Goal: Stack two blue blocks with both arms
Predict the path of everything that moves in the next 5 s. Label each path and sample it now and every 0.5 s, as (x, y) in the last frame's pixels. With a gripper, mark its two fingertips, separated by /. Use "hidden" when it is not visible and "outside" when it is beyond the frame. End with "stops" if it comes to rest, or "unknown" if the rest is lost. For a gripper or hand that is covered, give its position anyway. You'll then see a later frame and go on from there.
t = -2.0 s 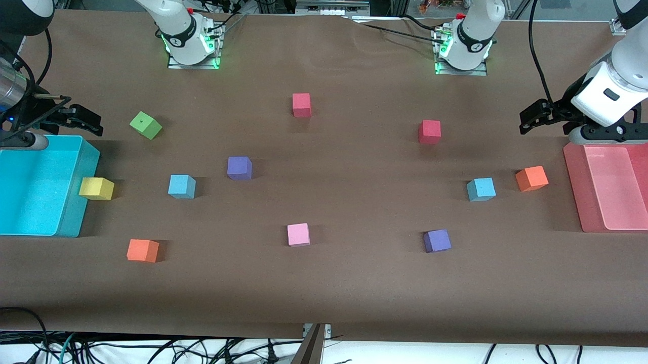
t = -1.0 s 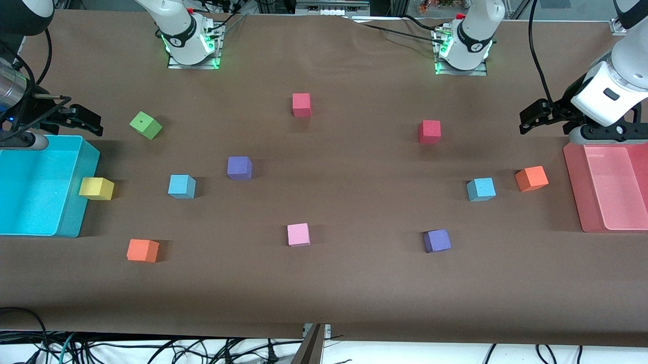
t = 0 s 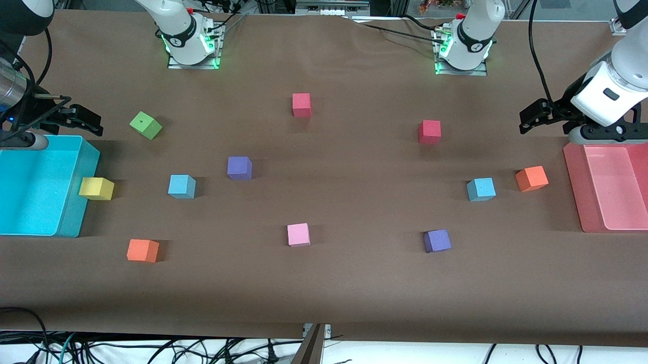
robot's right gripper: (62, 131)/(102, 133) (62, 131)/(102, 133) (62, 131)/(102, 133) (62, 131)/(102, 133) (62, 131)/(102, 133) (62, 131)/(102, 133) (62, 131)/(102, 133) (62, 132)/(102, 133) (62, 132)/(102, 133) (68, 135)/(107, 137) (114, 166)/(147, 166)

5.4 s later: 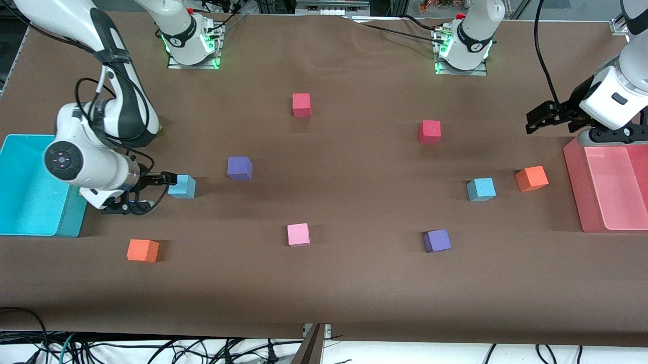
light blue block: (182, 186) (182, 186) (182, 186) (188, 186) (201, 185) (238, 180) (284, 172) (331, 164) (338, 162) stops
robot's left gripper: (528, 130)/(567, 128) (528, 130)/(567, 128) (528, 130)/(567, 128) (526, 129)/(565, 128) (524, 129)/(563, 128) (527, 132)/(566, 131) (526, 139)/(564, 137) (522, 149)/(559, 147) (514, 154)/(550, 152) (504, 161)/(538, 159) (493, 171)/(524, 169)
robot's right gripper: (142, 183)/(172, 181) (157, 183)/(184, 182) (163, 185)/(189, 184) (172, 185)/(188, 184) (179, 186)/(195, 185) (243, 173)/(259, 172) (306, 159)/(321, 159) (325, 159)/(340, 159) (329, 159)/(343, 158) (328, 157)/(353, 156) (329, 163)/(356, 161)

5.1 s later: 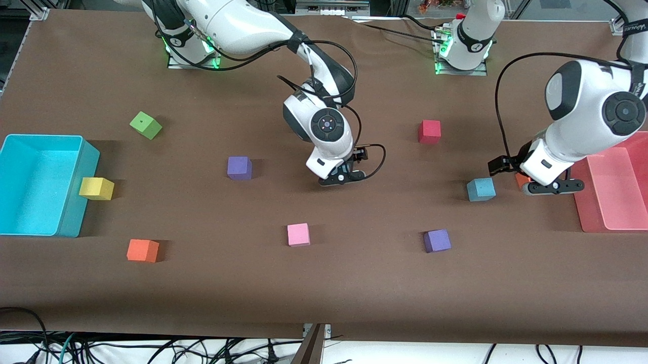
light blue block: (481, 189) (481, 189) (481, 189) (481, 189) (481, 189) (480, 182) (420, 165) (361, 153) (340, 154) stops
robot's left gripper: (491, 172)/(523, 170) (485, 178)/(514, 176) (473, 183)/(499, 180) (470, 188)/(495, 185) (472, 189)/(487, 187) (479, 180)/(495, 179) (413, 161)/(429, 159) (350, 148)/(366, 145) (330, 151)/(345, 147) stops
robot's right gripper: (328, 164)/(355, 161) (313, 176)/(338, 162) (308, 183)/(326, 162) (314, 174)/(325, 150) (316, 175)/(321, 150) stops

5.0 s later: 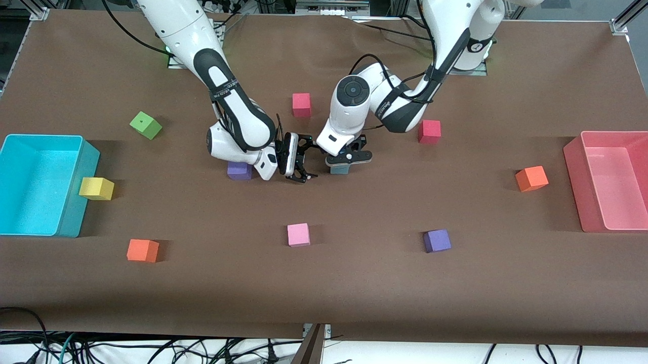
robot's left gripper: (332, 153)/(346, 152) (328, 153)/(350, 150) (331, 157)/(359, 153) (397, 157)/(429, 151) (484, 143)/(522, 140) (516, 139)/(555, 138) (512, 138)/(550, 137) (520, 135)/(559, 133) (533, 139)/(572, 136) stops
robot's right gripper: (316, 174)/(319, 148) (316, 174)/(319, 148) (315, 174)/(319, 148) (313, 176)/(317, 150) (293, 175)/(302, 149) (234, 178)/(246, 152) (183, 164)/(204, 144) (128, 141)/(162, 135) (65, 134)/(104, 133) (42, 117)/(82, 121) (46, 124)/(86, 127)

